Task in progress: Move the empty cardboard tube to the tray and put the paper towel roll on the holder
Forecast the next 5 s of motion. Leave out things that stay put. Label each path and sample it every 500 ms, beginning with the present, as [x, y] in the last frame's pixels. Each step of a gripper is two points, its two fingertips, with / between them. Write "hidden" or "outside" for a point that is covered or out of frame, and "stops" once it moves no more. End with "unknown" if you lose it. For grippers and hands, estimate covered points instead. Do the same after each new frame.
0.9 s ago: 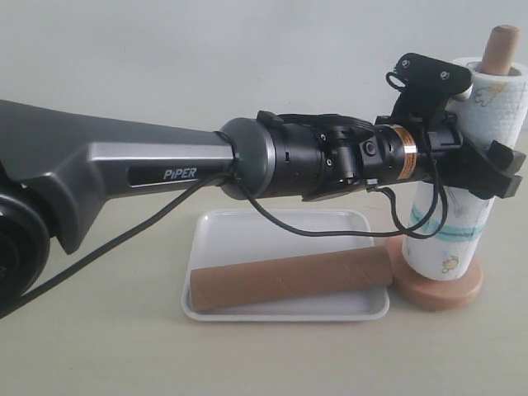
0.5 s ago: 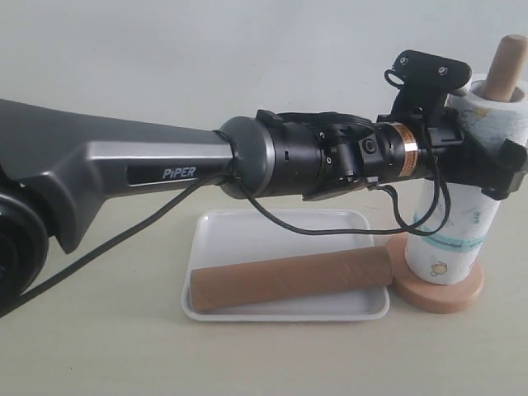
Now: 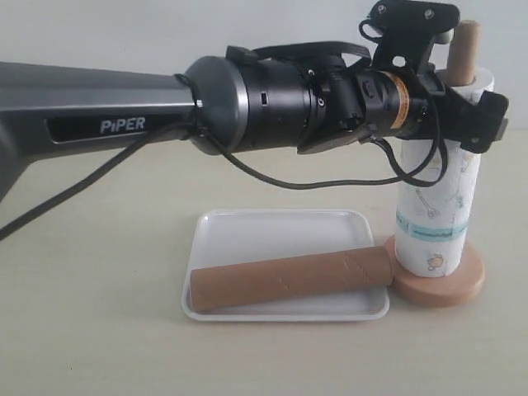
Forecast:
white patterned paper towel roll: [444, 172] [462, 178] stops
wooden paper towel holder: [444, 195] [457, 205] stops
robot's left gripper: [415, 91]/[504, 110] [455, 93]/outside [454, 47]/outside [497, 56]/outside [484, 105]/[490, 108] [472, 228]/[478, 231] [388, 328]/[392, 332] [387, 330]/[391, 334] [282, 169]/[288, 171] [170, 181]/[173, 182] outside

